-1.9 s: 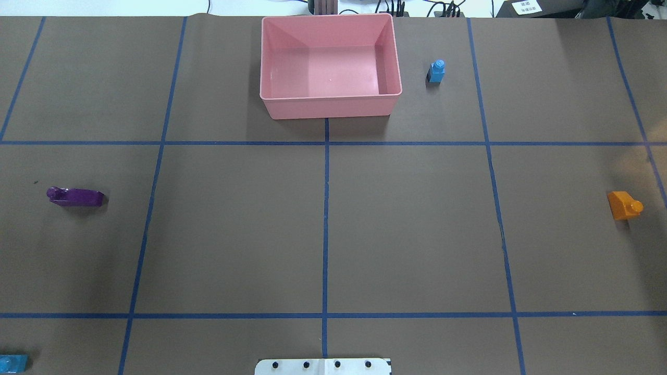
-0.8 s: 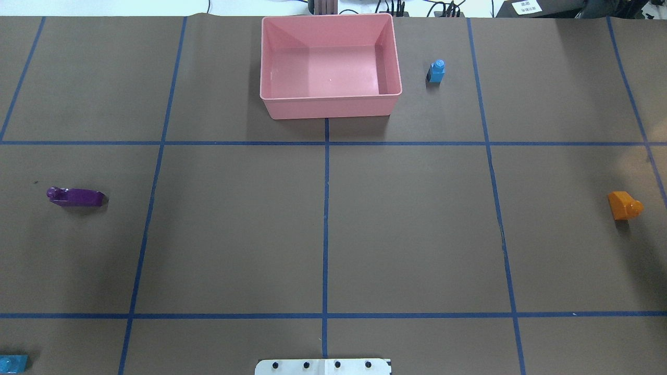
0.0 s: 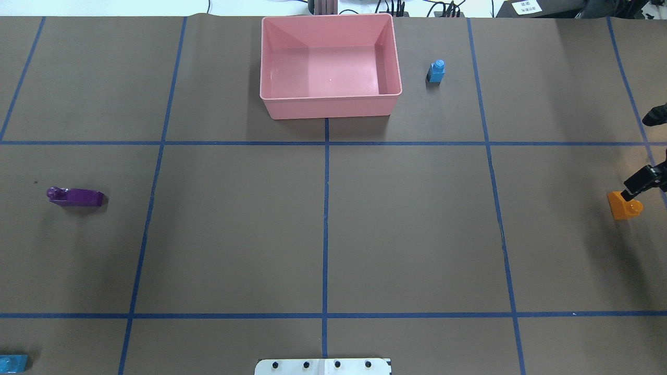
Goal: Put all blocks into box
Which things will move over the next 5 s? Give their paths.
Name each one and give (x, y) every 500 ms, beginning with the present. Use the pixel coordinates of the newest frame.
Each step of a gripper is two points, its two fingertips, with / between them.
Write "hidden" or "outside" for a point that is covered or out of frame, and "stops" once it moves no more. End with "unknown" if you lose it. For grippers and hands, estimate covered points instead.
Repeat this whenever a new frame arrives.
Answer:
orange block: (624, 205) (624, 205) (624, 205) (630, 183) (640, 142) (626, 99) (566, 61) (499, 45) (443, 36) (423, 38) (400, 38)
robot's left gripper: outside outside outside outside outside outside/(6, 180) (16, 163)/(22, 197) (48, 175)/(50, 209) (62, 178)/(64, 211) (68, 176)/(70, 208) (68, 178)/(70, 210)
robot's right gripper: (622, 201)/(656, 193) (610, 206)/(643, 198) (606, 208)/(633, 202) (619, 204)/(631, 201) (640, 156)/(655, 153) (620, 97)/(635, 94) (546, 58)/(561, 57) (472, 34)/(489, 34) (433, 33)/(448, 33) (414, 37)/(429, 37) (390, 35)/(405, 34)

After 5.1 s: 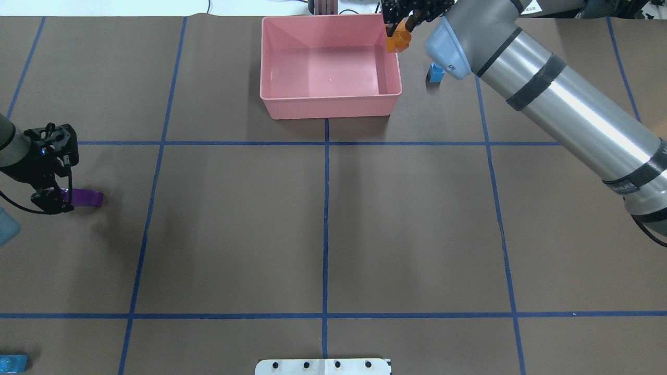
orange block: (398, 37) (374, 52) (360, 60) (349, 92) stops
purple block: (76, 196) (76, 196) (77, 196) (85, 194) (99, 191) (145, 146) (205, 85) (250, 41) (270, 24) (276, 24) (280, 29)
robot's left gripper: (67, 178)/(70, 210) (66, 183)/(69, 214) (68, 192)/(72, 215) (73, 198)/(78, 208) (89, 195)/(95, 205) (141, 156)/(152, 162) (202, 100)/(215, 102) (251, 51)/(265, 51) (267, 33)/(282, 33) (275, 30)/(289, 30) (278, 34)/(292, 34)
robot's right gripper: (387, 35)/(402, 35) (363, 51)/(377, 51) (351, 54)/(365, 54) (338, 49)/(373, 48) (352, 31)/(391, 31) (397, 28)/(437, 29) (435, 46)/(474, 41) (447, 54)/(483, 49) (421, 56)/(455, 52) (417, 67)/(450, 63) (423, 74)/(453, 71)

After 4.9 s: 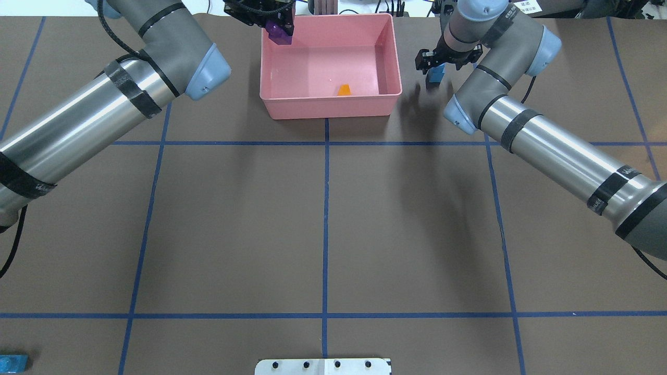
purple block: (279, 28) (286, 33) (303, 35) (314, 48) (312, 72) (312, 81) stops
small blue block: (436, 71) (436, 68) (437, 53) (445, 22) hidden (388, 6) (365, 23) (353, 44) (345, 79) stops
robot's left gripper: (277, 34)/(291, 34) (282, 40)/(296, 41) (300, 40)/(315, 40) (308, 49)/(324, 49) (295, 48)/(333, 46) (271, 41)/(314, 43) (199, 78)/(241, 88) (114, 133)/(155, 149) (45, 183)/(84, 206) outside/(12, 260) outside
robot's right gripper: (422, 73)/(453, 70) (424, 74)/(444, 72) (428, 53)/(440, 52) (437, 22)/(450, 22) outside (379, 2)/(393, 2) (353, 22)/(367, 21) (344, 37)/(358, 35) (337, 34)/(368, 31) (347, 21)/(387, 22) (420, 43)/(464, 42)

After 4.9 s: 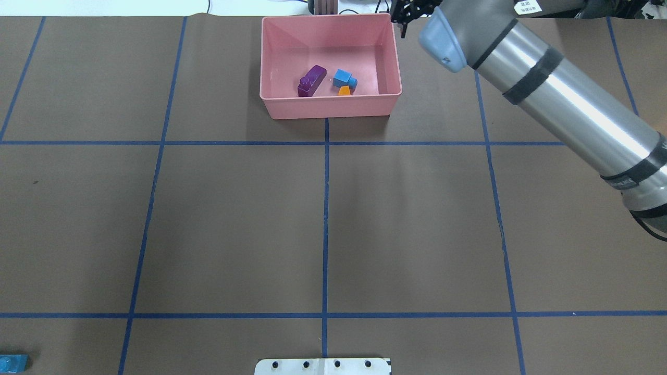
long blue block: (5, 364) (5, 364) (5, 364) (5, 364) (5, 364) (5, 364) (5, 363) (6, 363) (7, 363) (14, 361) (25, 354)
robot's left gripper: outside outside outside outside outside outside outside outside outside outside (15, 358)/(20, 372)
robot's right gripper: (405, 38)/(448, 38) (502, 78)/(549, 70) (571, 111)/(616, 100) (608, 124)/(653, 111) (615, 131)/(659, 117) (620, 132)/(665, 119) (621, 131)/(666, 118) (621, 131)/(666, 118) (621, 131)/(666, 118) (621, 130)/(666, 116) (631, 129)/outside

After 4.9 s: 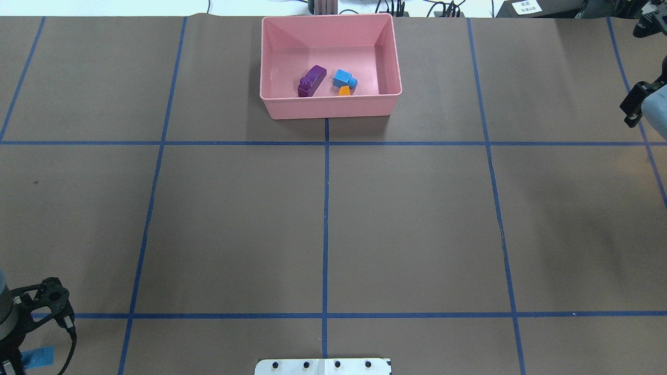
long blue block: (22, 360) (41, 320) (60, 280) (76, 242) (91, 221) (100, 213) (102, 209) (132, 184) (167, 158) (196, 137) (236, 111)
robot's left gripper: (10, 359)/(15, 373) (41, 327)/(48, 339) (54, 281)/(62, 291) (69, 242)/(78, 250) (87, 218)/(96, 226) (94, 212)/(103, 220) (96, 208)/(106, 216) (120, 186)/(129, 194) (160, 157)/(171, 164) (190, 135)/(201, 141) (240, 102)/(253, 106)
robot's right gripper: (628, 129)/outside outside outside outside outside outside outside outside stops

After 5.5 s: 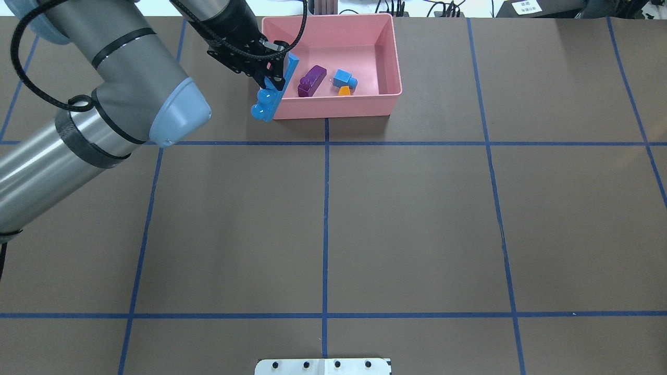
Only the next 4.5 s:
small blue block: (345, 79) (345, 79) (345, 79) (352, 74) (354, 73) (354, 73) (354, 73) (354, 73) (356, 64) (361, 47)
long blue block: (274, 87) (297, 57) (313, 32) (326, 61) (329, 71) stops
green block: hidden hidden hidden hidden hidden hidden (520, 30) (415, 31) (370, 49) (359, 74)
robot's left gripper: (267, 86)/(281, 88) (290, 58)/(304, 58) (311, 26)/(324, 24) (307, 32)/(333, 27) (253, 33)/(290, 25) (146, 32)/(184, 32) (20, 47)/(62, 56) outside outside outside
robot's right gripper: outside outside outside outside outside outside (508, 29)/(524, 24) (393, 28)/(408, 25) (355, 32)/(380, 30) (379, 10)/(422, 6)

